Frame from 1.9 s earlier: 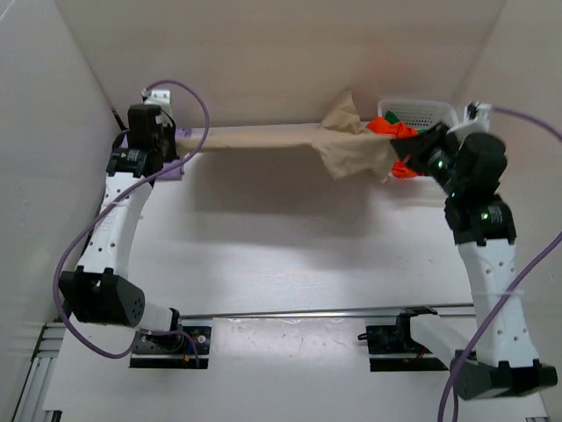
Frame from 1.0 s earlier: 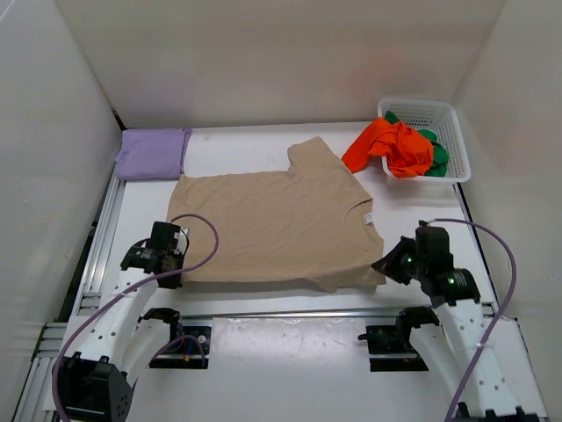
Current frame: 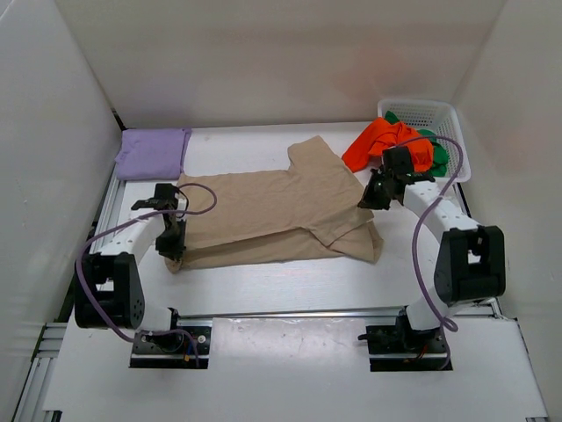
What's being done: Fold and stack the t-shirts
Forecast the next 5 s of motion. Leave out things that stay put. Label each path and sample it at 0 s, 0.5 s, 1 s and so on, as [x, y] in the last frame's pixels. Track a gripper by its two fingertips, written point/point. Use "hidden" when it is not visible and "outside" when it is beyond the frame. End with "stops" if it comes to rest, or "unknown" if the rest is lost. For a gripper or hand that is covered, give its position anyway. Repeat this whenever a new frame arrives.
robot's left gripper: [173, 258]/[179, 258] [155, 230]/[168, 229] [164, 242]/[185, 241] [174, 249]/[181, 249] [169, 247]/[179, 248] [173, 242]/[192, 244] [178, 243]/[179, 243] [158, 239]/[159, 239] [149, 229]/[169, 226] [151, 254]/[175, 249] [171, 267]/[173, 267]
robot's right gripper: [361, 204]/[361, 204] [352, 195]/[359, 198] [354, 221]/[371, 228] [354, 249]/[373, 257] [357, 249]/[375, 256] [358, 249]/[375, 256] [362, 252]/[372, 256] [371, 259]/[371, 259] [374, 261]/[374, 261] stops

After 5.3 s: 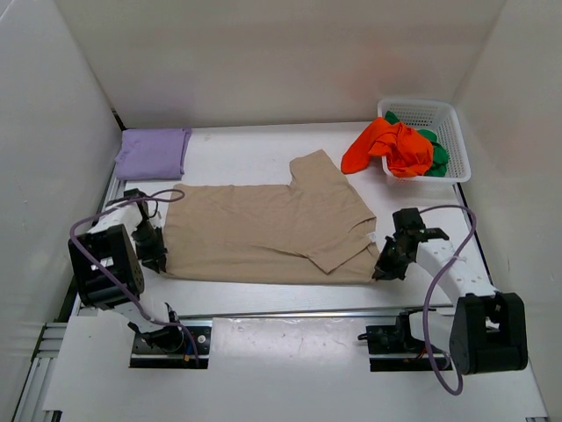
tan t-shirt: [277, 229] [277, 233] [278, 233] [278, 233] [278, 233] [278, 233] [276, 233] [274, 234] [274, 246] [274, 251] [274, 251]
robot's left gripper: [158, 272]/[165, 270] [152, 220]/[174, 221] [298, 236]/[312, 254] [319, 264]/[329, 282] [326, 255]/[338, 276] [251, 232]/[271, 247] [146, 280]/[176, 272] [162, 280]/[172, 276] [158, 289]/[161, 288] [128, 284]/[159, 275] [128, 216]/[155, 206]
robot's right gripper: [375, 277]/[375, 277] [375, 274]/[387, 282] [379, 275]/[386, 281] [382, 274]/[389, 280] [382, 274]/[385, 276] [382, 263]/[397, 277] [368, 275]/[387, 290] [372, 283]/[376, 286] [381, 291]/[381, 291] [369, 266]/[388, 283] [305, 151]/[327, 158]

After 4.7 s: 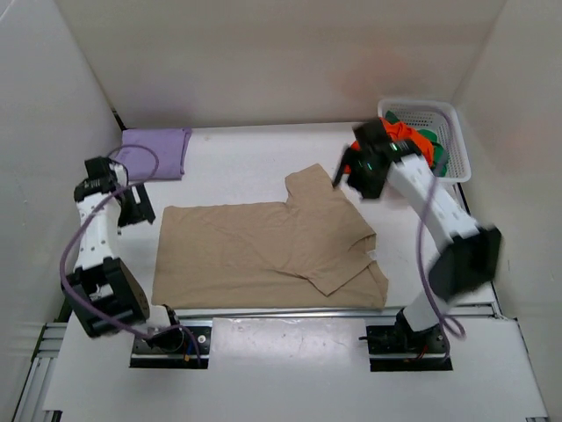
tan t-shirt: [274, 251] [274, 251] [274, 251] [274, 251] [273, 252] [268, 260] [270, 266] stops
robot's left gripper: [120, 232]/[150, 222] [133, 218]/[159, 207] [146, 215]/[171, 206] [163, 209]/[165, 208] [168, 215]/[170, 214] [153, 226]/[154, 225] [150, 240]/[151, 240] [153, 253]/[154, 253] [139, 256]/[159, 254] [181, 224]/[200, 228] [313, 223]/[326, 234]
robot's right gripper: [335, 189]/[361, 199] [309, 161]/[328, 170] [311, 165]/[330, 173] [319, 171]/[319, 171] [330, 187]/[330, 187] [353, 228]/[353, 228] [360, 236]/[360, 236] [358, 262]/[358, 262] [359, 270]/[359, 270] [359, 270]/[359, 270] [361, 276]/[361, 276]

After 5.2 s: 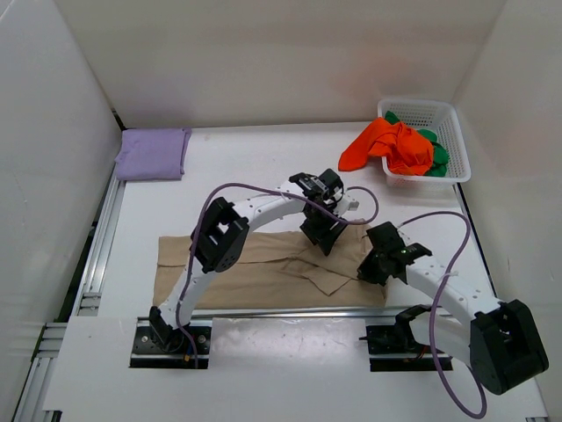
robot's left gripper: [316, 242]/[328, 253] [321, 251]/[322, 252] [322, 232]/[323, 233] [308, 251]/[309, 252] [307, 250]/[310, 253] [299, 240]/[305, 245] [269, 212]/[285, 222] [303, 234]/[316, 244] [303, 248]/[314, 255] [311, 252]/[312, 253] [310, 251]/[311, 252]
robot's right gripper: [360, 275]/[360, 275] [360, 275]/[360, 275] [367, 257]/[367, 257] [362, 274]/[362, 274] [369, 252]/[369, 252] [365, 245]/[366, 246] [361, 233]/[375, 240] [360, 256]/[371, 262] [355, 265]/[364, 271] stops

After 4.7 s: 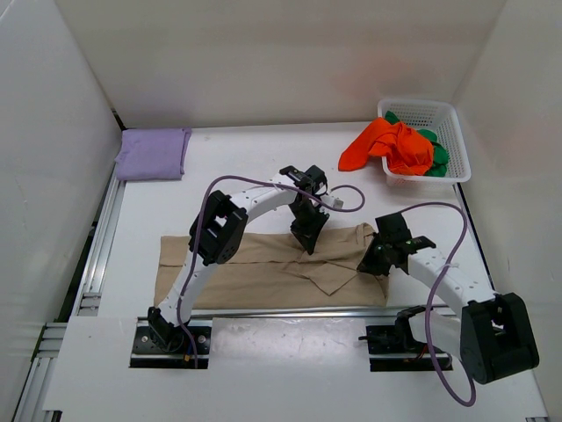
robot's left gripper: [311, 252]/[312, 253] [309, 250]/[310, 251] [307, 240]/[308, 240] [298, 231]/[311, 239] [199, 204]/[222, 207] [146, 272]/[171, 266] [153, 265]/[171, 260] [158, 264]/[166, 262] [162, 264]/[167, 263] [164, 263]/[165, 263] [154, 259]/[156, 259]
robot's right gripper: [359, 267]/[361, 268] [356, 262]/[362, 266] [359, 262]/[359, 262] [358, 265]/[361, 267] [361, 254]/[370, 259] [356, 259]/[366, 265] [353, 258]/[362, 264] [351, 259]/[360, 264] [348, 261]/[357, 266] [353, 265]/[353, 265] [365, 264]/[365, 264]

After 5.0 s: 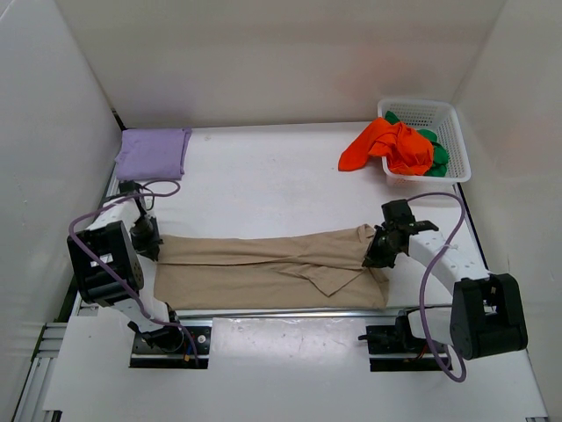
robot's left gripper: [154, 259]/[156, 259] [146, 262]/[161, 258] [139, 249]/[159, 243] [142, 258]/[161, 252] [141, 256]/[161, 251] [136, 244]/[162, 236] [180, 202]/[205, 204] [291, 235]/[310, 245] [309, 244]/[310, 245] stops
robot's right gripper: [365, 264]/[365, 264] [359, 264]/[368, 269] [335, 234]/[335, 234] [296, 252]/[296, 252] [296, 265]/[296, 265] [322, 222]/[329, 224] [356, 239]/[363, 243] [352, 247]/[359, 251] [357, 248]/[357, 248] [360, 249]/[360, 249] [359, 250]/[360, 250]

